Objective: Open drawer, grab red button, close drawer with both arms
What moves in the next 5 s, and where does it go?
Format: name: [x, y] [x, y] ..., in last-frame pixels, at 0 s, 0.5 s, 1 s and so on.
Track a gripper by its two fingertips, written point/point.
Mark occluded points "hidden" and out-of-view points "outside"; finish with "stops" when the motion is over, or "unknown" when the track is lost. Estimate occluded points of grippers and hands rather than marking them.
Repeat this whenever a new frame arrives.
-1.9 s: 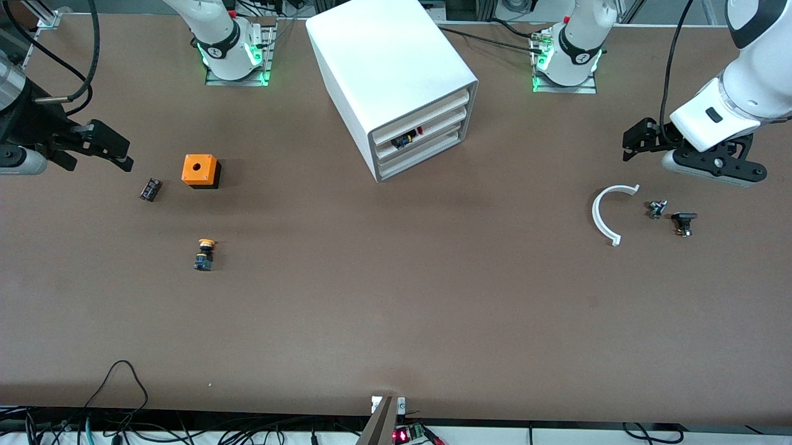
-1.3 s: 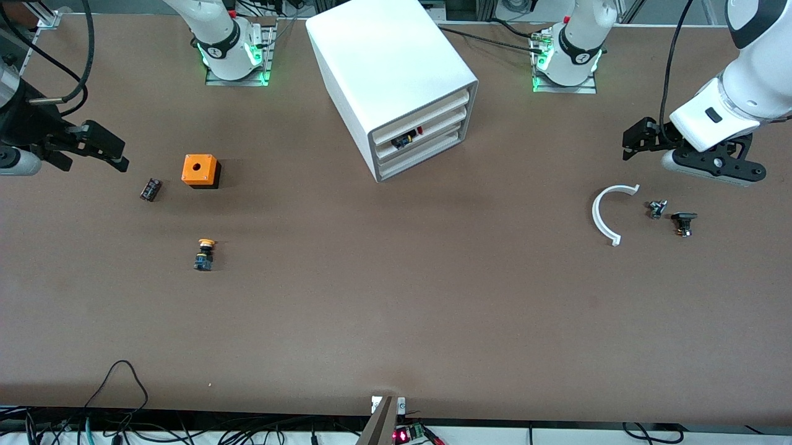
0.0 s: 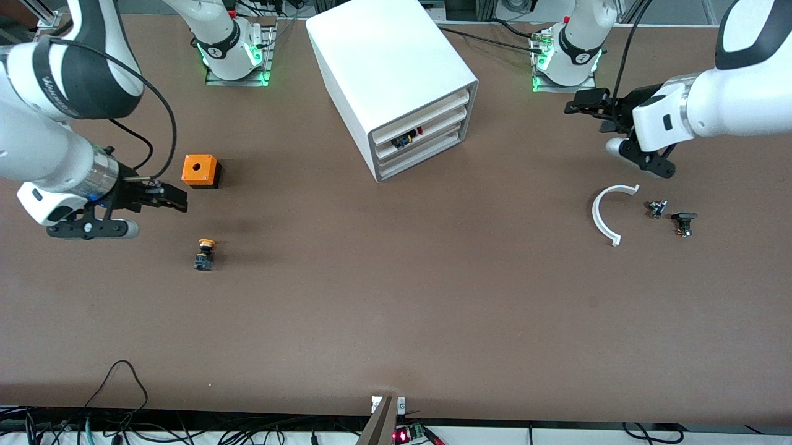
red push button: [406, 138] [406, 138] [406, 138] [406, 138] [406, 138] [406, 138] [406, 138] [409, 139] [420, 155] [429, 170] [436, 180]
white drawer: [400, 96] [400, 96] [400, 96] [400, 96] [400, 96] [400, 96] [400, 96] [403, 99] [414, 115] [422, 130] [428, 141]
robot's left gripper: [567, 109]/[600, 127] [525, 120]/[543, 142] [489, 129]/[498, 151] [463, 126]/[466, 144] [456, 128]/[457, 141] [445, 120]/[446, 132] [441, 121]/[442, 127] [443, 124]/[443, 127] [467, 157]/[467, 160] [472, 166]/[473, 171] [483, 155]/[483, 176]
robot's right gripper: [140, 208]/[182, 208] [178, 210]/[218, 214] [217, 206]/[255, 217] [245, 203]/[279, 220] [260, 207]/[291, 228] [276, 205]/[306, 228] [299, 199]/[326, 226] [321, 188]/[345, 218] [342, 177]/[364, 209] [381, 180]/[400, 212] [402, 182]/[423, 211]

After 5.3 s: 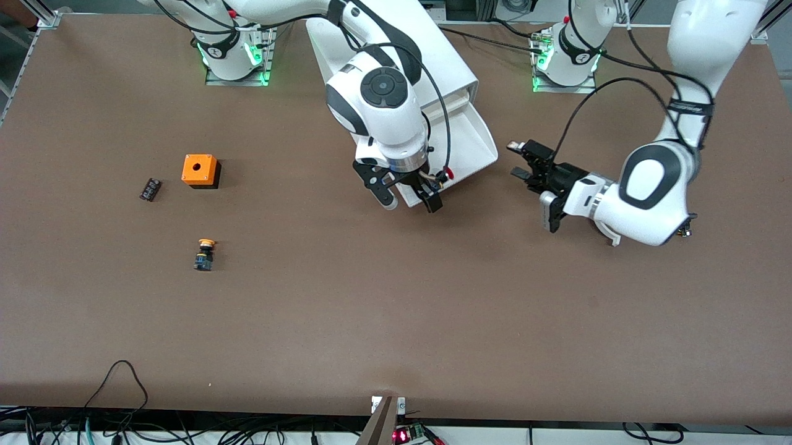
red push button: [436, 180] [436, 180] [436, 180] [438, 180] [416, 186] [361, 201] [299, 217] [264, 234] [235, 251] stops
white drawer: [428, 141] [428, 141] [428, 141] [428, 141] [428, 141] [428, 141] [428, 141] [422, 131] [414, 120] [404, 103] [400, 97]
robot's left gripper: [509, 144]/[513, 168] [548, 132]/[569, 152] [562, 150]/[594, 159] [558, 178]/[596, 178] [523, 205]/[560, 201] [492, 219]/[526, 206] [453, 202]/[484, 187] [446, 197]/[476, 183] [424, 175]/[455, 162] [408, 156]/[439, 144] [401, 147]/[433, 136]
robot's right gripper: [408, 183]/[431, 209] [416, 181]/[438, 205] [422, 185]/[434, 199] [425, 187]/[435, 198] [413, 192]/[424, 202] [348, 215]/[362, 224] [287, 232]/[304, 236] [242, 249]/[258, 250] [226, 267]/[241, 266] [230, 267]/[245, 266] [213, 268]/[246, 267]

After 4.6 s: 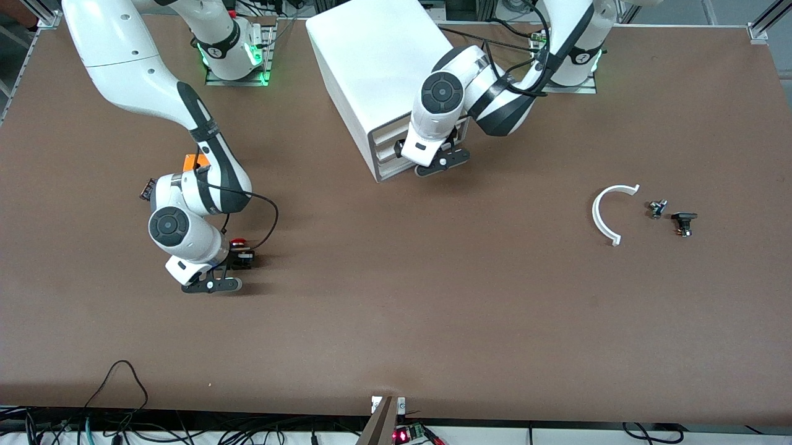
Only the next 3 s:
robot's left gripper: [406, 153]/[437, 142] [401, 147]/[433, 135] [402, 146]/[434, 135] [429, 158]/[463, 144] [510, 170]/[554, 169] [611, 177]/[660, 187] [639, 151]/[691, 159]
robot's right gripper: [228, 266]/[246, 265] [205, 266]/[240, 266] [168, 256]/[209, 256] [119, 226]/[164, 226] [92, 185]/[140, 185] [84, 159]/[133, 159] [79, 158]/[128, 157]

